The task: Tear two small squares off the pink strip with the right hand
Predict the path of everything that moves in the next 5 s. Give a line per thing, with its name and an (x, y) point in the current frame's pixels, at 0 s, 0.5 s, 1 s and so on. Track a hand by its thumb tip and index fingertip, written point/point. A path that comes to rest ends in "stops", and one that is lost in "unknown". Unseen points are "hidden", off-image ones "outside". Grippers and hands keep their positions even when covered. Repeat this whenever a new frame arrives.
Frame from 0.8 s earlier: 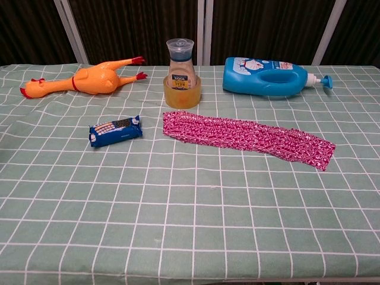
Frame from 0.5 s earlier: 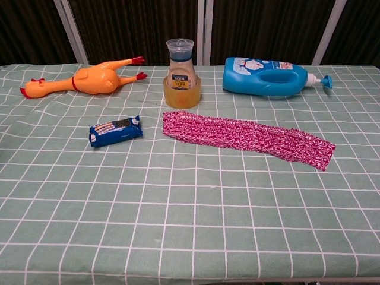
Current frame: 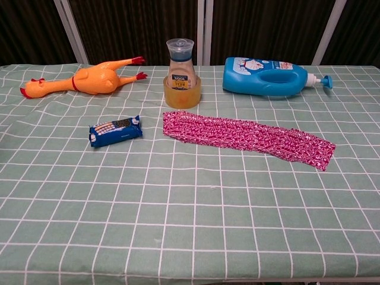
pink patterned card: (319, 154) (319, 154) (319, 154) (319, 154) (319, 154) (319, 154) (318, 160) (316, 173) (308, 188) (302, 199) (303, 201)
right robot hand: outside outside outside (379, 146)/(362, 125) (370, 152)/(338, 135) (351, 157)/(321, 143) (346, 167)/(315, 154) (346, 183)/(312, 169) (341, 199)/(304, 185) (338, 188)/(301, 176) (339, 159)/(306, 149)

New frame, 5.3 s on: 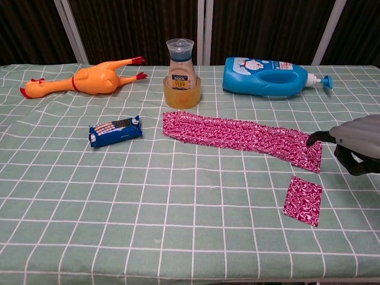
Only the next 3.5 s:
pink patterned card: (308, 153) (308, 153) (308, 153) (315, 156) (340, 163) (359, 171) stops
right robot hand: (337, 153)/(307, 145) (336, 154)/(308, 147) (338, 155)/(310, 149) (343, 160)/(313, 151) (368, 168)/(336, 157) outside (379, 123)/(369, 99) outside

